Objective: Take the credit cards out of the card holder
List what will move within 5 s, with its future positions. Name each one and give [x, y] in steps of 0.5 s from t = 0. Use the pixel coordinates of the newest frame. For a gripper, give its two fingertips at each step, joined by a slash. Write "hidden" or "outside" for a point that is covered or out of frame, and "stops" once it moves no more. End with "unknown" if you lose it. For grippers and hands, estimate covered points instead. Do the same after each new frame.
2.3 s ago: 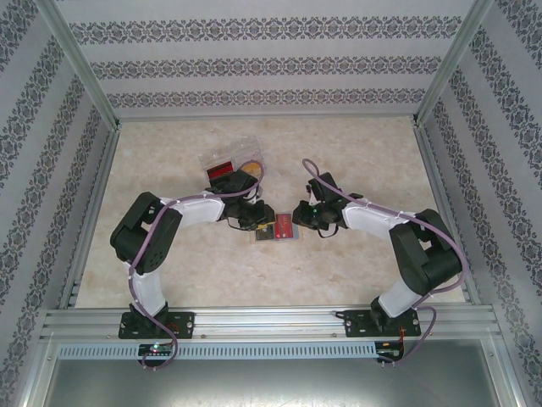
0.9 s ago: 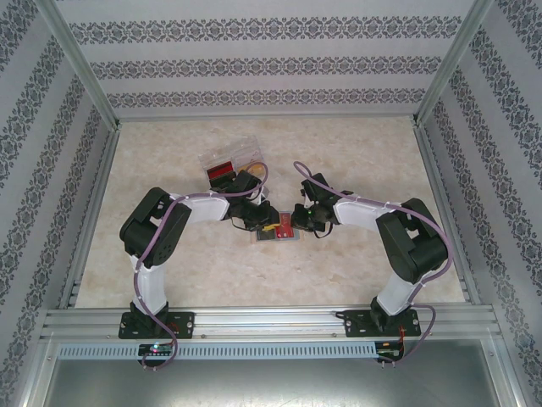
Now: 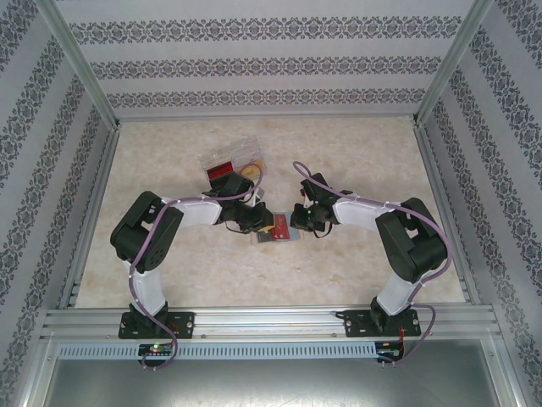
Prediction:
red credit card: [280, 226] [279, 226] [278, 226] [261, 226] [265, 205] [269, 185] [270, 170] [269, 165] [261, 164] [241, 163] [229, 165]
robot's left gripper: [275, 225]/[277, 225] [273, 226]/[275, 225] [273, 225]/[274, 225] [260, 223]/[260, 223] [256, 196]/[257, 196] [264, 177]/[265, 176] [262, 175]/[265, 169] [265, 169]/[267, 162] [268, 165]/[268, 165] [237, 161]/[238, 161] [231, 162]/[231, 162]
robot's right gripper: [294, 224]/[296, 225] [294, 223]/[296, 224] [285, 221]/[290, 222] [285, 225]/[290, 226] [278, 191]/[289, 196] [272, 169]/[275, 175] [272, 161]/[272, 162] [272, 158]/[272, 159] [272, 158]/[272, 161] [276, 179]/[288, 192] [279, 185]/[295, 196]

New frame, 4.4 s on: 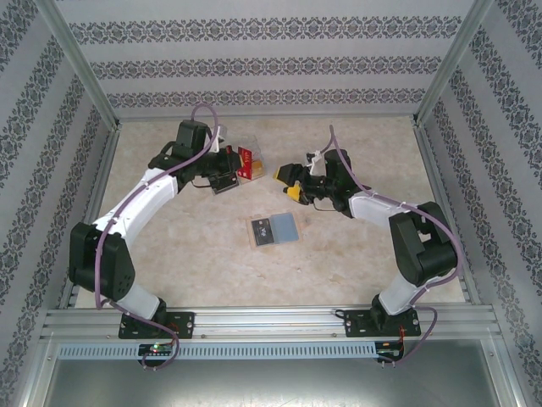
red credit card: [243, 163] [231, 165] [224, 167] [220, 170] stops
robot's left gripper: [243, 162]/[243, 162] [231, 160]/[231, 160] [226, 159]/[226, 159] [221, 164]/[221, 164] [221, 165]/[222, 167] [223, 159]/[227, 165] [213, 159]/[226, 161] [217, 194]/[231, 191] [246, 221]/[257, 217] [255, 226]/[258, 225] [256, 229]/[256, 229]
robot's right gripper: [275, 176]/[284, 189] [279, 184]/[295, 196] [281, 188]/[296, 199] [281, 187]/[296, 199] [283, 183]/[298, 195] [284, 184]/[299, 195] [269, 213]/[284, 215] [268, 220]/[275, 221] [269, 224]/[274, 225] stops

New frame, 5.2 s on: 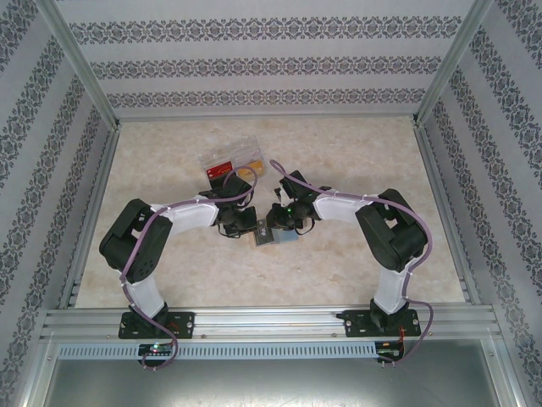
black credit card: [263, 231] [264, 231] [268, 229] [270, 227] [278, 217] [284, 200] [277, 182] [279, 179] [260, 180] [241, 181] [231, 181]
robot's left gripper: [256, 229]/[256, 229] [256, 229]/[257, 229] [255, 229]/[258, 228] [258, 228]/[259, 228] [256, 228]/[262, 227] [256, 206]/[271, 200] [272, 188]/[280, 180] [276, 179]/[277, 179] [258, 181]/[258, 181] [234, 163]/[234, 163] [236, 184]/[236, 184]
robot's right gripper: [268, 225]/[272, 225] [269, 224]/[270, 224] [278, 220]/[279, 220] [270, 217]/[274, 219] [279, 217]/[280, 217] [289, 192]/[289, 192] [284, 175]/[284, 175] [287, 173]/[287, 173] [289, 186]/[300, 197] [299, 191]/[319, 200] [300, 196]/[321, 205]

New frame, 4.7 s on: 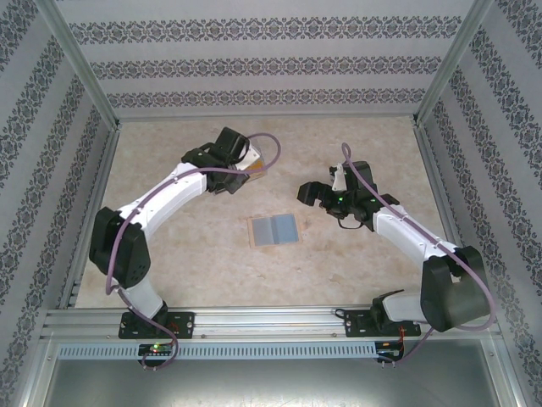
robot's left gripper: [237, 173]/[237, 173] [230, 185]/[230, 186] [229, 176]/[229, 176] [226, 174]/[226, 175] [226, 173]/[226, 174] [223, 170]/[227, 177] [215, 146]/[226, 156] [208, 168]/[225, 167] [241, 212]/[255, 209] [255, 226]/[262, 224] [260, 229]/[262, 229]
robot's right gripper: [300, 194]/[320, 204] [300, 195]/[321, 205] [297, 190]/[318, 200] [285, 189]/[306, 197] [283, 188]/[305, 196] [283, 188]/[305, 196] [281, 195]/[303, 200] [273, 217]/[294, 217] [279, 225]/[298, 225] [281, 227]/[298, 227] [283, 227]/[293, 228]

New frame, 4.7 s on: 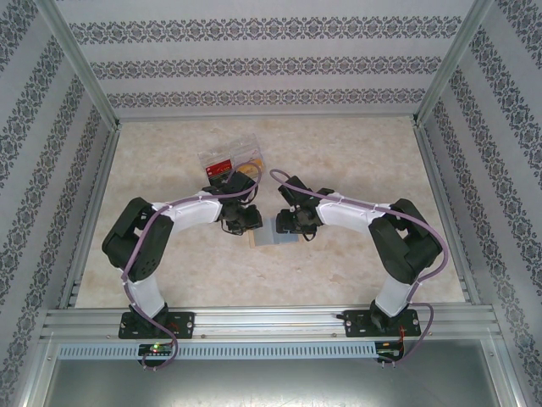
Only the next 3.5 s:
robot's left gripper: [256, 227]/[261, 226] [262, 229]/[263, 228] [257, 217]/[269, 214] [187, 181]/[220, 175] [142, 210]/[174, 202] [152, 194]/[182, 192] [162, 193]/[191, 193] [159, 191]/[188, 189]
robot's right gripper: [283, 227]/[298, 227] [282, 228]/[289, 229] [278, 212]/[295, 214] [333, 170]/[364, 175] [370, 188]/[401, 196] [365, 182]/[395, 187] [353, 183]/[383, 185] [355, 183]/[384, 184]

